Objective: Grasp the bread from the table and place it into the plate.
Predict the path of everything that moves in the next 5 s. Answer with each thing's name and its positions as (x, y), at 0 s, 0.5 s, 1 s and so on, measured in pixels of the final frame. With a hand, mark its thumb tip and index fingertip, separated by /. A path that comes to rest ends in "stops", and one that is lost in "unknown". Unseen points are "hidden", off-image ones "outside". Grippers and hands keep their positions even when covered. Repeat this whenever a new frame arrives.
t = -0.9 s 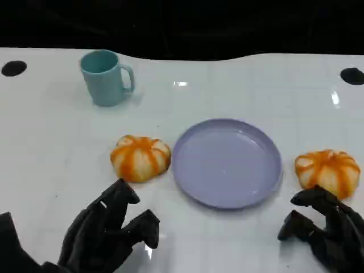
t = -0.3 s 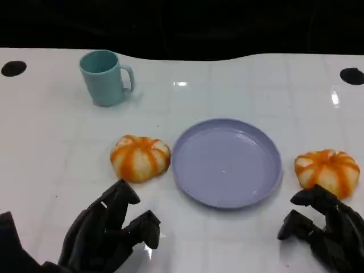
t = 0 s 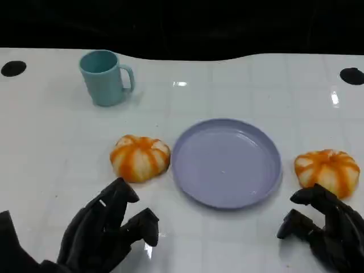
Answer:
orange-striped bread bun: (140, 159) (140, 159) (140, 159) (140, 159) (140, 159) (140, 159) (140, 159) (138, 156) (138, 133) (172, 113) (215, 116)
left black robot hand: (154, 245)/(138, 200) (162, 201)/(162, 162) (157, 182)/(169, 123) (149, 181)/(166, 118) (142, 179)/(162, 117) (144, 177)/(158, 132) (143, 176)/(156, 141) (140, 173)/(151, 140) (142, 148)/(146, 119) (175, 130)/(179, 98) (215, 136)/(222, 101)

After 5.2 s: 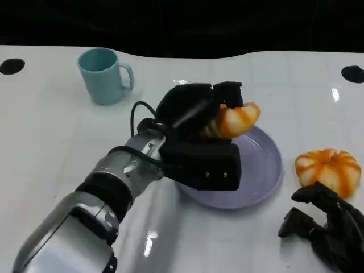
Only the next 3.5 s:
orange-striped bread bun: (229, 122) (234, 141) (240, 166) (241, 173) stops
left black robot hand: (227, 142)/(237, 107) (228, 149)/(241, 113) (228, 146)/(243, 105) (220, 139)/(223, 96) (202, 143)/(189, 98) (188, 168)/(168, 123) (175, 207)/(155, 162) (162, 246)/(143, 202)

